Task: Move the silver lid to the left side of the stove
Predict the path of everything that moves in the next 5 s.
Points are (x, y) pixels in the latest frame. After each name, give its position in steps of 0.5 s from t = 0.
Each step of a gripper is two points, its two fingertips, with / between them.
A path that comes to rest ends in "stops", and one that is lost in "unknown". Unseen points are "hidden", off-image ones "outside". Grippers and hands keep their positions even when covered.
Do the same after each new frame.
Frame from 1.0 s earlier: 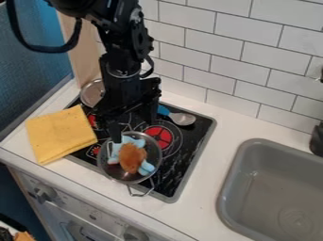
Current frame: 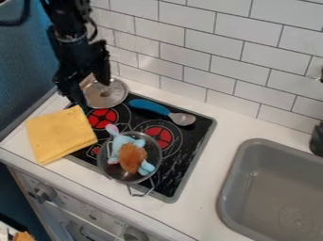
silver lid: (104, 93) (104, 93) (104, 93) (104, 93) (103, 94) (102, 94) (115, 86) (152, 100) (189, 128) (192, 145) (188, 156)
black robot gripper: (84, 108)/(106, 85) (89, 106)/(110, 88) (94, 104)/(113, 90) (98, 102)/(115, 93) (100, 100)/(112, 93) (101, 98)/(109, 94) (115, 90)/(121, 86) (152, 104)/(159, 100) (188, 133)/(196, 128) (190, 149)/(199, 144) (186, 160)/(195, 155)

